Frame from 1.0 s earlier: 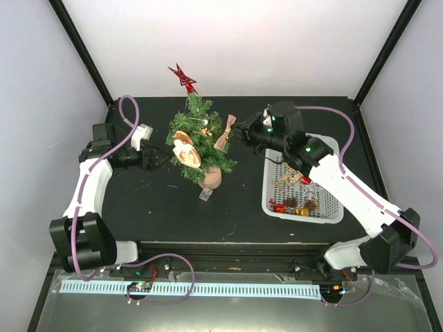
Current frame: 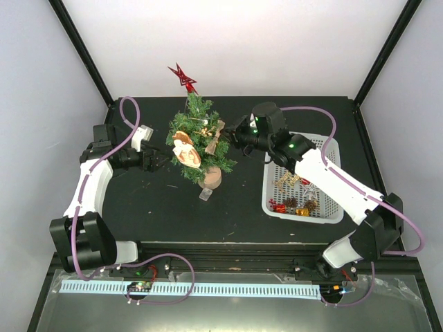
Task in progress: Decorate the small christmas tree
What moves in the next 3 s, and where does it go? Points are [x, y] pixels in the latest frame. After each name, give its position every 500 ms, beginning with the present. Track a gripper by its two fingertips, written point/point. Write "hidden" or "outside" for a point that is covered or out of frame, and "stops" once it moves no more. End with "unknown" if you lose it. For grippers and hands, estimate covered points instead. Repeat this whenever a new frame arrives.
robot's left gripper: [160, 152]/[171, 157] [160, 152]/[171, 157] [159, 152]/[171, 158] [156, 150]/[169, 157] [131, 138]/[153, 154] [151, 173]/[169, 203] [155, 185]/[173, 217]
robot's right gripper: [222, 132]/[222, 132] [220, 134]/[220, 134] [217, 130]/[220, 136] [227, 117]/[232, 128] [249, 118]/[270, 125] [292, 180]/[312, 168] [299, 196]/[318, 182]

